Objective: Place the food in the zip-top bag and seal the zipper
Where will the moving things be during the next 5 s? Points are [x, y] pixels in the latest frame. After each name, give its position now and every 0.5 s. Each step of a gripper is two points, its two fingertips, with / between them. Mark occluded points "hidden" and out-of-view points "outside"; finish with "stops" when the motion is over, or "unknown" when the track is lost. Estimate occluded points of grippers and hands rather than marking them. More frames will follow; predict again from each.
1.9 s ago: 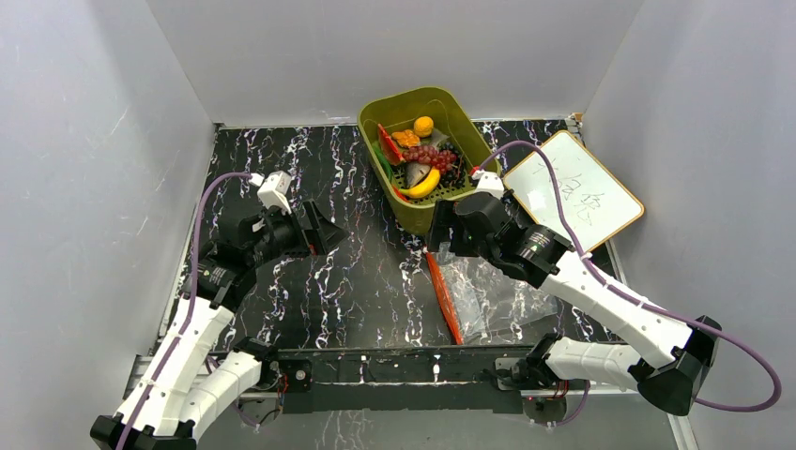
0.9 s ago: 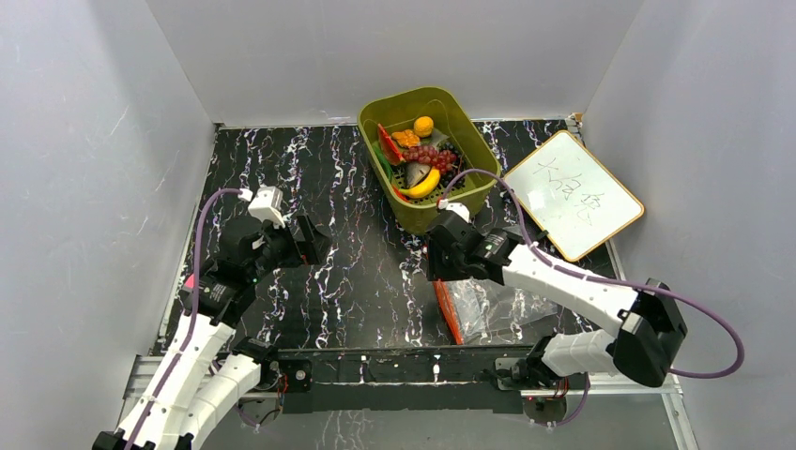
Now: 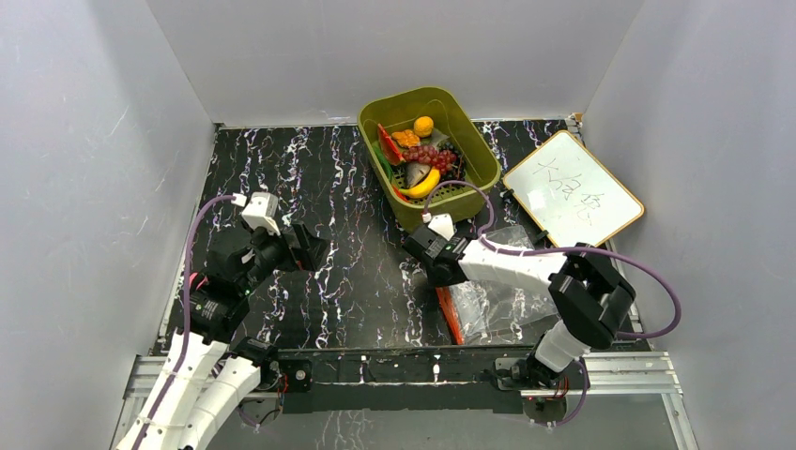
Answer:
clear zip-top bag with red zipper: [493, 288] [489, 288] [444, 286] [391, 269] [371, 258] [352, 248] [328, 233] [331, 241] [332, 239] [326, 237] [317, 235]
robot's left gripper: [295, 237]/[327, 240] [296, 238]/[328, 241] [310, 237]/[337, 237] [315, 240]/[340, 239] [321, 240]/[341, 238] [322, 234]/[322, 234] [291, 206]/[291, 206] [308, 229]/[308, 229] [306, 232]/[306, 232] [297, 228]/[297, 228] [299, 214]/[299, 214]
robot's right gripper: [442, 282]/[449, 280] [442, 280]/[442, 280] [403, 269]/[403, 269] [360, 247]/[360, 247] [346, 234]/[346, 234] [350, 227]/[350, 227] [363, 229]/[363, 229] [347, 233]/[362, 234] [375, 204]/[398, 197] [414, 162]/[435, 157] [406, 150]/[437, 139]

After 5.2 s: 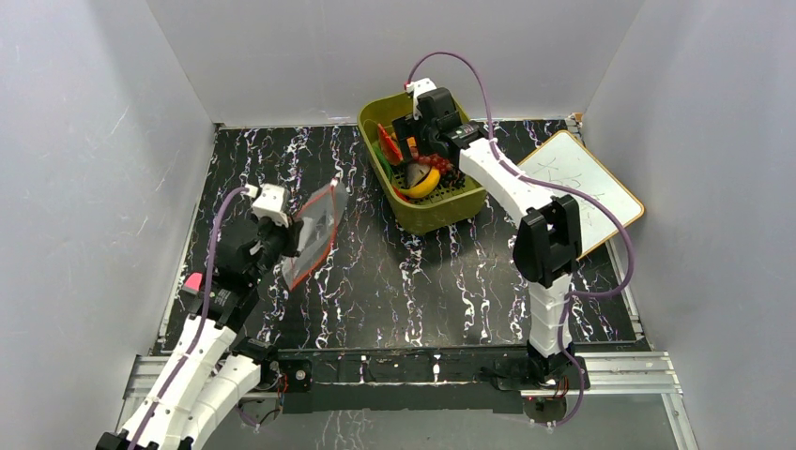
clear zip-top bag with red zipper: [313, 234] [318, 241] [317, 240] [316, 239] [320, 218] [317, 198] [313, 188] [327, 197] [319, 205] [314, 213] [311, 223]
robot's left gripper: [301, 221]/[301, 221] [310, 230]/[310, 230] [309, 229]/[309, 229] [306, 226]/[306, 226] [304, 200]/[304, 200] [289, 178]/[289, 178] [304, 178]/[304, 178] [308, 187]/[308, 187] [283, 183]/[283, 183] [288, 196]/[288, 196] [296, 205]/[296, 205]
robot's right gripper: [406, 150]/[436, 138] [415, 157]/[442, 142] [413, 163]/[436, 149] [419, 153]/[427, 149] [429, 135]/[437, 134] [410, 146]/[427, 146] [359, 172]/[379, 179] [323, 188]/[345, 195] [365, 206]/[372, 207] [329, 215]/[351, 210] [346, 191]/[370, 174]

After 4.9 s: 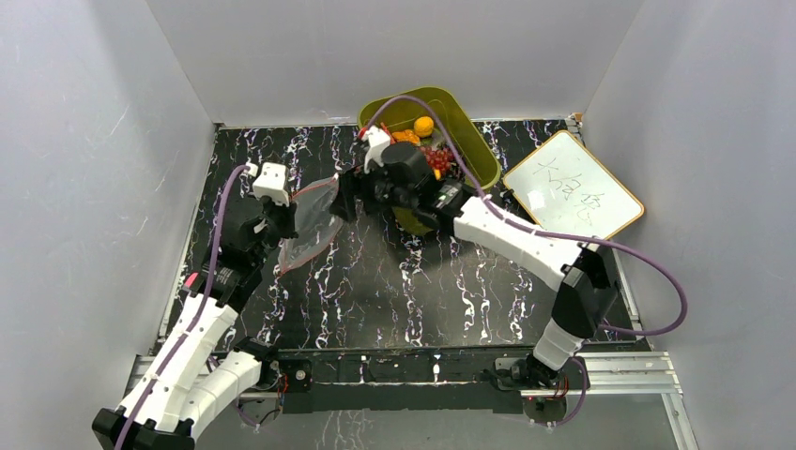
clear zip-top bag with red zipper: [311, 223] [310, 223] [312, 227] [313, 227] [313, 227] [313, 227] [311, 227] [310, 227] [314, 217] [322, 205] [327, 208]
bunch of red grapes: [428, 158] [428, 158] [431, 158] [431, 159] [429, 159] [428, 159] [430, 158] [439, 154] [443, 153] [404, 194] [346, 226]
robot's left gripper: [294, 203]/[294, 203] [296, 205]/[296, 205] [301, 210]/[301, 210] [302, 210]/[302, 210] [302, 211]/[302, 211] [301, 211]/[301, 211] [299, 210]/[299, 210] [299, 211]/[299, 211] [301, 194]/[301, 194] [305, 179]/[305, 179] [310, 190]/[310, 190]
robot's right gripper: [331, 209]/[354, 197] [375, 165]/[402, 147] [401, 149]/[427, 130] [408, 165]/[431, 146] [410, 167]/[426, 153] [410, 166]/[427, 150] [417, 156]/[418, 155] [429, 144]/[431, 143] [435, 129]/[437, 129] [422, 154]/[423, 154] [368, 206]/[369, 207]

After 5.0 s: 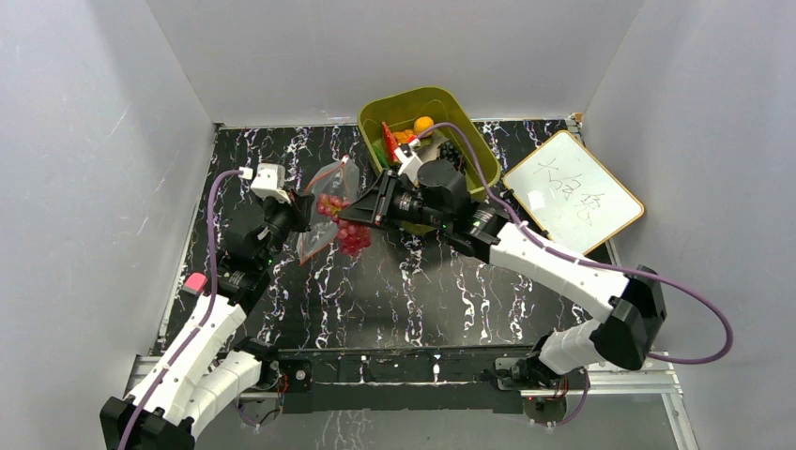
clear zip-top bag with red zipper: [327, 208] [322, 208] [323, 217] [327, 228] [327, 234] stops
bunch of red grapes: [346, 226] [345, 213] [347, 214] [346, 217] [337, 230] [324, 248] stops
robot's left gripper: [311, 194]/[311, 194] [316, 200]/[316, 200] [328, 209]/[328, 209] [332, 214]/[332, 214] [324, 212]/[324, 212] [316, 213]/[316, 213] stops
robot's right gripper: [342, 216]/[343, 216] [341, 199]/[342, 200] [339, 199]/[340, 200] [331, 193]/[338, 200] [335, 202]/[354, 205] [383, 162]/[408, 157] [415, 148]/[435, 143] [428, 139]/[446, 136] [428, 138]/[444, 141] [429, 139]/[442, 145] [433, 147]/[436, 148]

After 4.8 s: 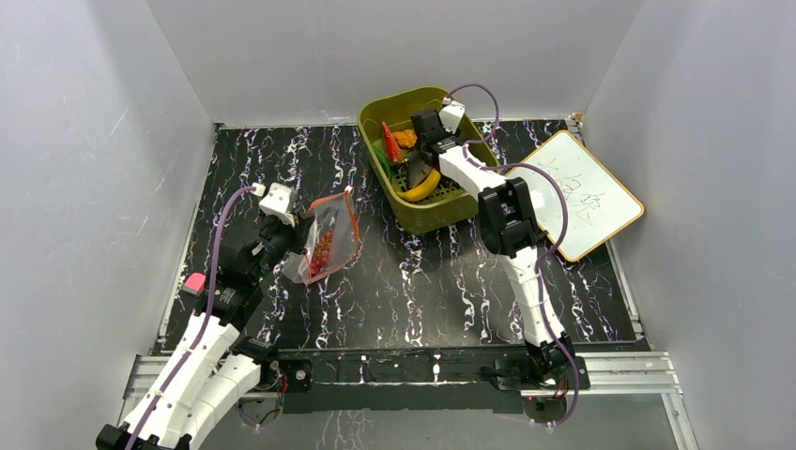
clear zip-top bag with red zipper: [325, 239] [323, 240] [323, 240] [326, 240] [340, 239] [345, 244] [351, 249] [354, 252] [358, 252] [364, 252] [346, 250]
bunch of red grapes: [322, 250] [321, 251] [321, 251] [322, 253] [334, 260] [337, 265] [343, 270] [351, 273] [358, 271] [365, 269] [349, 263]
grey toy fish: [423, 163] [422, 162] [427, 148] [432, 141] [423, 156] [387, 187] [356, 214] [341, 228] [346, 237] [355, 249] [350, 253]
robot's left gripper: [313, 215]/[313, 215] [312, 216]/[312, 216] [311, 216]/[311, 216] [319, 219]/[319, 219] [328, 211]/[328, 211] [335, 216]/[335, 216] [344, 222]/[344, 222] [349, 221]/[349, 221] [350, 223]/[350, 223] [349, 225]/[349, 225] [340, 218]/[340, 218]
robot's right gripper: [429, 143]/[440, 148] [433, 145]/[434, 145] [434, 120]/[435, 121] [442, 114]/[444, 114] [412, 129]/[414, 128] [361, 171]/[362, 170] [336, 206]/[336, 204] [321, 219]/[321, 217] [334, 240]/[334, 238] [352, 258]/[350, 247] [355, 252]/[356, 225]

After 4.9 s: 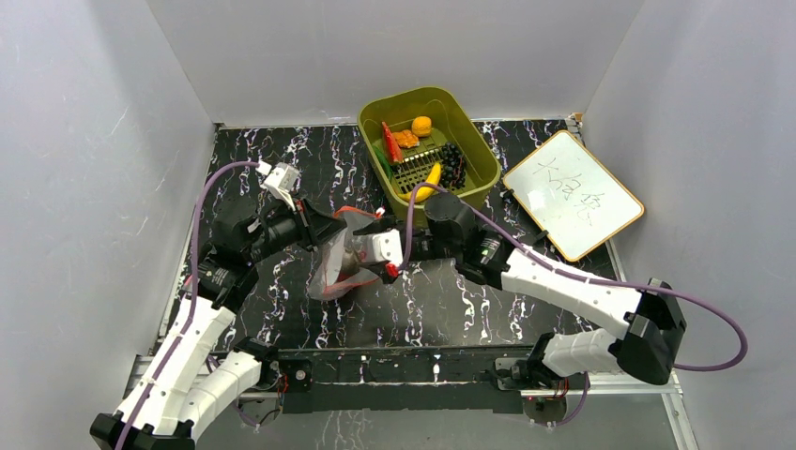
clear zip-top bag with red zipper: [347, 254] [340, 229] [334, 236] [332, 250] [333, 254] [333, 255] [333, 255] [333, 255] [332, 252] [334, 244] [337, 237]
bunch of red grapes: [351, 266] [337, 246] [334, 244] [335, 252] [334, 257] [333, 259] [333, 259] [333, 259] [333, 256] [335, 252] [338, 251]
grey toy fish: [352, 256] [339, 237] [334, 242] [334, 255] [333, 261] [332, 262] [332, 262] [332, 262] [331, 260] [331, 253] [333, 249]
round orange fruit: [422, 126] [422, 126] [422, 126] [422, 126] hidden hidden hidden hidden hidden hidden [396, 150]
robot's left gripper: [345, 222]/[345, 222] [328, 200]/[328, 200] [316, 208]/[316, 208] [324, 226]/[324, 226] [327, 231]/[327, 231] [328, 232]/[328, 232] [328, 232]/[328, 232] [327, 231]/[327, 231] [327, 231]/[327, 231] [326, 213]/[326, 213] [330, 208]/[330, 208]
robot's right gripper: [356, 263]/[352, 239] [349, 198]/[366, 174] [398, 145]/[420, 138] [413, 154]/[435, 151] [396, 123]/[425, 121] [400, 121]/[426, 119] [415, 126]/[430, 125] [413, 129]/[428, 128] [417, 123]/[433, 122] [415, 142]/[432, 139] [362, 200]/[376, 191]

